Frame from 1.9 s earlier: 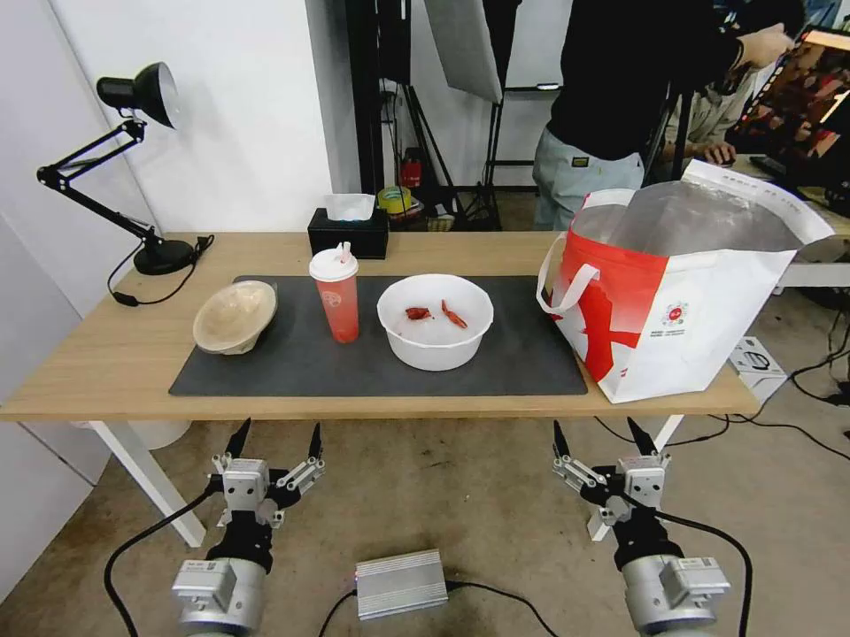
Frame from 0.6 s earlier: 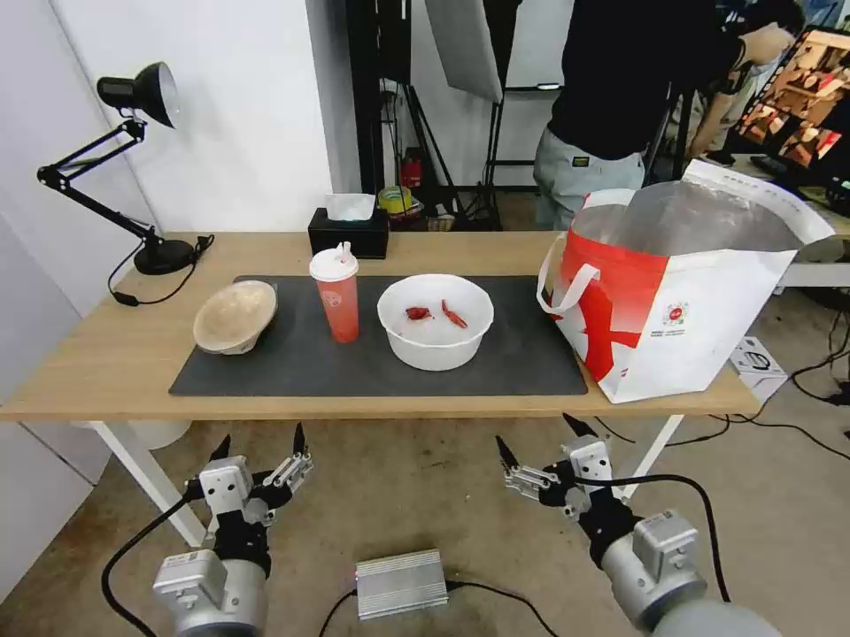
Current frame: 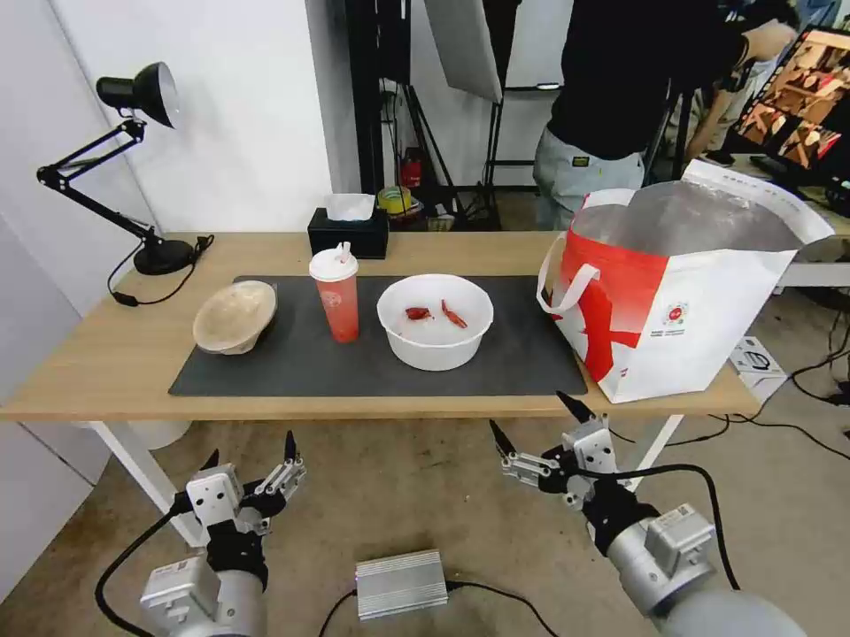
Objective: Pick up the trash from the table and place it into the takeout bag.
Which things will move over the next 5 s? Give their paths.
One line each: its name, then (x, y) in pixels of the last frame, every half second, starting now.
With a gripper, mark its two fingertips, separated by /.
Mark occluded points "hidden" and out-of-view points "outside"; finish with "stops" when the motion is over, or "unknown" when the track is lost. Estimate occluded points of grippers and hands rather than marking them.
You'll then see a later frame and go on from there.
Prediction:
robot's left gripper: (215, 459)/(291, 436) (215, 447)/(292, 426) (228, 432)/(303, 413) (228, 429)/(303, 410) (225, 427)/(300, 408) (223, 429)/(298, 410) stops
robot's right gripper: (561, 397)/(494, 425) (565, 384)/(497, 414) (563, 360)/(499, 394) (553, 307)/(494, 346) (538, 277)/(486, 315) (520, 290)/(475, 325) (503, 296)/(463, 332) (475, 296)/(438, 334) (446, 301)/(411, 339) (421, 309)/(390, 348) (420, 310)/(392, 350)

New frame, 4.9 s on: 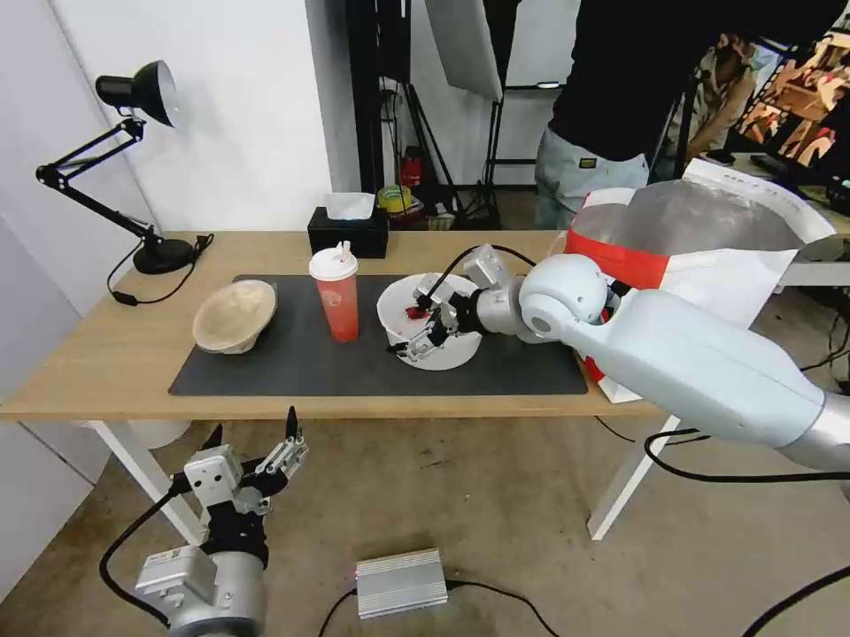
white plastic bowl: (434, 321) (434, 321) (434, 321) (434, 321) (434, 321) (434, 321) (433, 320) (432, 310) (431, 299) (435, 301) (438, 303)
short red chili pepper: (418, 313) (418, 313) (418, 313) (418, 313) (418, 313) (418, 313) (418, 309) (426, 280) (437, 245) hidden hidden
long red chili pepper: hidden hidden hidden hidden hidden hidden (449, 304) (460, 295) (475, 283) hidden hidden
robot's right gripper: (419, 310)/(390, 350) (430, 312)/(403, 352) (437, 315)/(413, 357) (435, 324)/(413, 365) (432, 328)/(411, 370) (437, 328)/(415, 367) (437, 332)/(415, 371) (432, 343)/(417, 369) (422, 354)/(420, 358) (417, 356)/(417, 356) (411, 355)/(411, 355)

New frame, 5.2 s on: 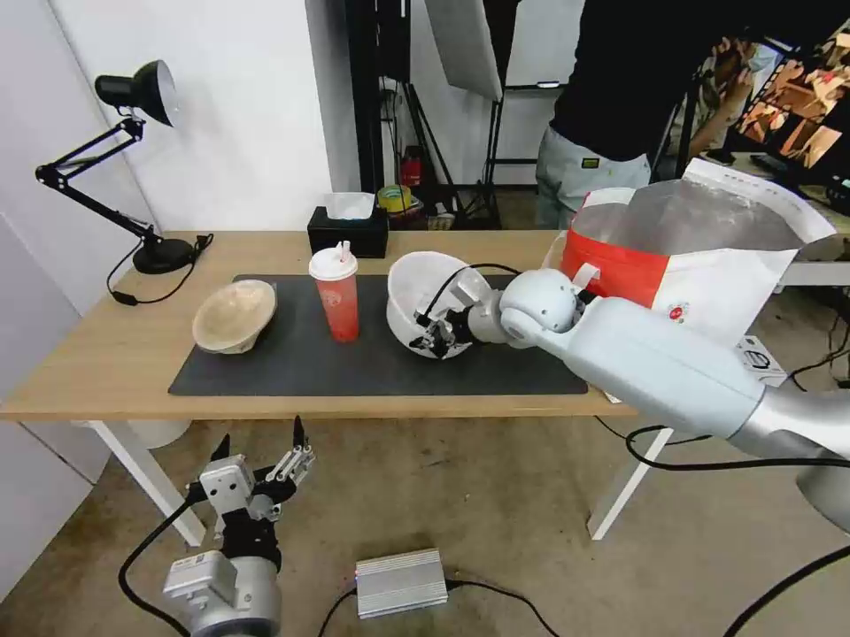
white plastic bowl: (440, 304) (454, 284) (467, 264) (455, 210) (464, 171) (494, 139) (550, 137) (601, 153) (631, 169) (645, 170) (649, 161)
robot's right gripper: (412, 346)/(412, 346) (431, 337)/(431, 337) (432, 301)/(432, 302) (414, 251)/(414, 251) (416, 210)/(416, 210) (442, 170)/(442, 170) (497, 162)/(497, 163) (556, 182)/(556, 182) (589, 197)/(589, 197) (589, 186)/(589, 186) (597, 160)/(596, 160)

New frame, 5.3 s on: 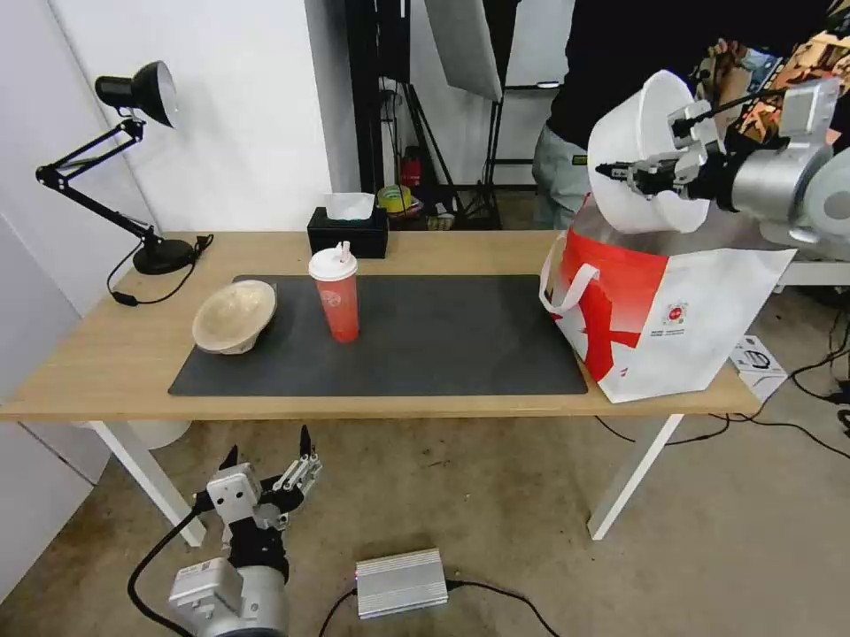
white plastic bowl: (651, 155) (662, 189) (669, 211) (669, 214) hidden hidden hidden hidden hidden hidden hidden
robot's left gripper: (234, 452)/(306, 429) (240, 453)/(312, 431) (246, 453)/(317, 432) (248, 453)/(319, 432) (251, 451)/(322, 431) (251, 450)/(323, 431) (249, 451)/(321, 431) (239, 446)/(313, 425) (213, 454)/(290, 428) stops
robot's right gripper: (600, 170)/(600, 170) (615, 206)/(614, 206) (622, 226)/(622, 226) (622, 225)/(622, 225) (641, 224)/(629, 227) (670, 225)/(629, 237) (679, 213)/(624, 229) (680, 147)/(609, 158) (667, 209)/(585, 220) (639, 349)/(562, 353) (630, 397)/(554, 396)

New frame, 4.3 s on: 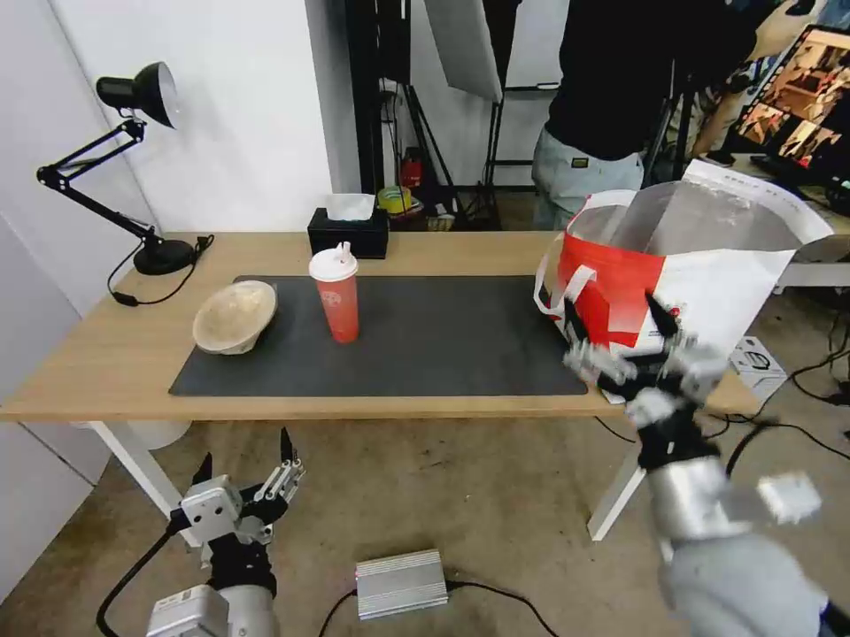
robot's right gripper: (646, 296)/(568, 302) (638, 382)/(561, 382) (626, 405)/(551, 404) (619, 420)/(545, 418) (614, 424)/(541, 423) (611, 422)/(538, 422) (520, 402)/(458, 431) (480, 362)/(426, 403) (442, 331)/(388, 366) (431, 322)/(378, 353) (429, 334)/(373, 364)

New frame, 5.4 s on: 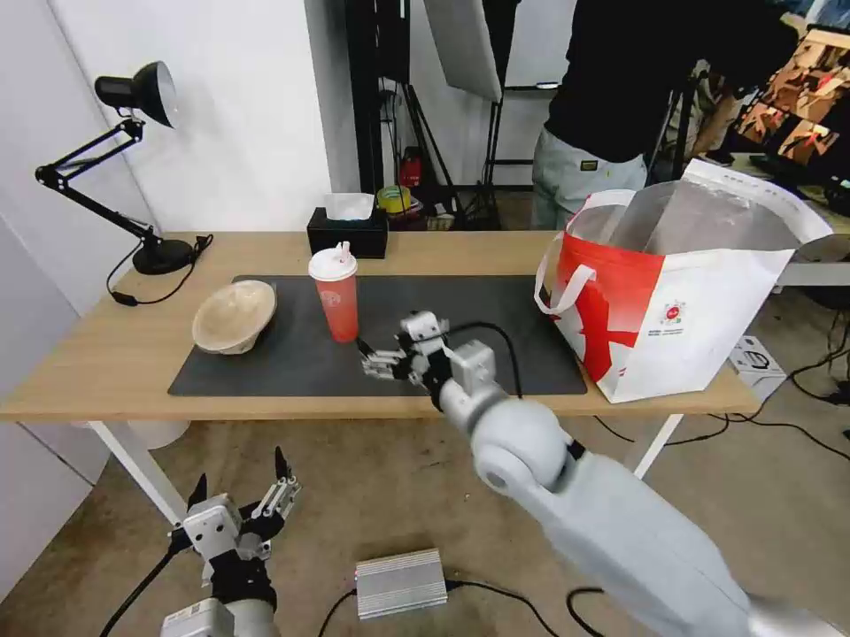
red cup with white lid: (337, 293) (337, 293) (337, 293) (337, 293) (337, 293) (337, 293) (337, 293) (337, 293) (341, 289) (360, 269) (379, 250)
robot's left gripper: (204, 481)/(280, 450) (181, 496)/(260, 459) (178, 496)/(258, 458) (177, 497)/(257, 459) (180, 497)/(259, 460) (182, 497)/(261, 460) (191, 498)/(268, 462) (200, 496)/(276, 462) (209, 495)/(284, 462) (212, 498)/(287, 466) (198, 497)/(275, 462)
robot's right gripper: (416, 316)/(360, 343) (363, 279)/(307, 304) (359, 285)/(303, 308) (353, 280)/(298, 299) (361, 283)/(307, 299) (365, 281)/(313, 295) (362, 280)/(310, 293) (366, 280)/(317, 292) (356, 286)/(319, 295) (339, 290)/(327, 293) (359, 266)/(357, 266)

